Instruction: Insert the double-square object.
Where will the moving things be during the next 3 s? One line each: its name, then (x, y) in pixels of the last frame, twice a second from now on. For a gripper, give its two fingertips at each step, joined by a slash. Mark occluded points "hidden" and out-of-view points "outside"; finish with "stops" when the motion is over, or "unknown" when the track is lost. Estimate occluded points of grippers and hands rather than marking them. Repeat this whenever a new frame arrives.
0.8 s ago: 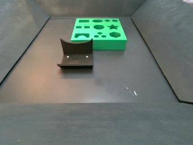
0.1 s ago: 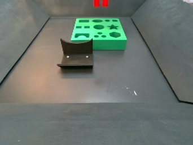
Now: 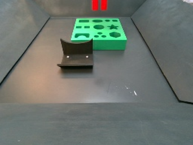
red double-square peg: (100, 2) (95, 11) (93, 15) (90, 13) (87, 12) (83, 16) (79, 20)
robot gripper: outside (87, 10)/(103, 10) (84, 13)/(101, 13) (81, 11)/(98, 11) (78, 11)/(95, 11) (74, 15)/(91, 15) (71, 19)/(87, 20)

